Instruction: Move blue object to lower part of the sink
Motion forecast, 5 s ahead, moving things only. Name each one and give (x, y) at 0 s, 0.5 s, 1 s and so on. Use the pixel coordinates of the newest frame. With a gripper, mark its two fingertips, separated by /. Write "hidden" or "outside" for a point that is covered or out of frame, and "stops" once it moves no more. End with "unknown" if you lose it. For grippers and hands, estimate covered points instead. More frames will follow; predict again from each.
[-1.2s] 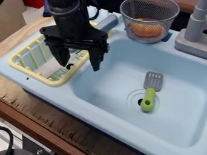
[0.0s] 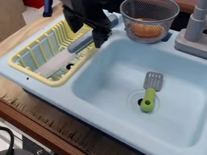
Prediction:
toy knife with blue handle: (76, 47) (76, 47) (76, 47) (75, 46) (72, 42) (67, 36) (73, 37) (88, 41) (103, 44) (107, 71) (111, 98)
black robot gripper: (75, 32)/(98, 47) (86, 33)/(100, 48) (92, 30)/(105, 44) (96, 29)/(105, 39) (93, 25)/(100, 32) (82, 20)/(89, 26) (83, 25)/(90, 32) (103, 29)/(109, 36) (123, 33)/(128, 41) (139, 67)/(143, 76) (156, 100)/(157, 111)

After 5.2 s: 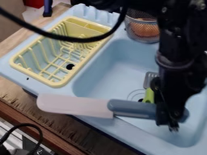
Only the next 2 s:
toy knife with blue handle: (112, 108) (113, 104) (118, 102) (129, 104) (135, 105)
black robot gripper: (163, 114)/(162, 125) (161, 110)/(160, 121) (157, 105)/(159, 119) (150, 96)/(157, 119) (146, 91)/(157, 118)

